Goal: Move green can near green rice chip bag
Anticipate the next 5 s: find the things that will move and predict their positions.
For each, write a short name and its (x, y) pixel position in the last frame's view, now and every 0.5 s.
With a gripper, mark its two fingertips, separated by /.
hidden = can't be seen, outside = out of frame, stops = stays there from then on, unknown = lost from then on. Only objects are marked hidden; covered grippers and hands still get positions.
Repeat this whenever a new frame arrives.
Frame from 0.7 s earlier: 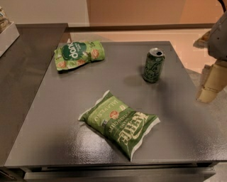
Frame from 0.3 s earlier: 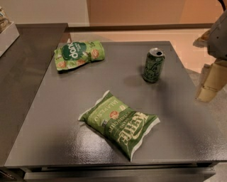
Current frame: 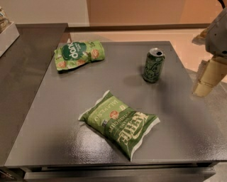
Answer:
green soda can: (154, 65) (154, 65) (154, 65) (154, 65) (154, 65) (154, 65) (154, 65) (152, 62) (148, 56) (142, 51) (133, 48)
robot gripper: (197, 96)/(193, 41) (183, 85)/(188, 36) (171, 78)/(183, 36) (162, 75)/(177, 38) (156, 75)/(171, 43) (151, 74)/(164, 47) (148, 70)/(157, 51) (146, 65)/(153, 53) (141, 59)/(148, 47) (135, 53)/(142, 42) (127, 51)/(134, 40)

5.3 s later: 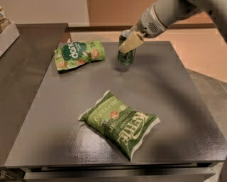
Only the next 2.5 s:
green soda can: (127, 48) (119, 49) (113, 50) (110, 51) (110, 52) (109, 53)
robot gripper: (121, 50)/(128, 39) (112, 51)/(120, 40) (107, 52)/(114, 41) (104, 53)/(111, 42) (103, 54)/(111, 43) (101, 54)/(110, 44)

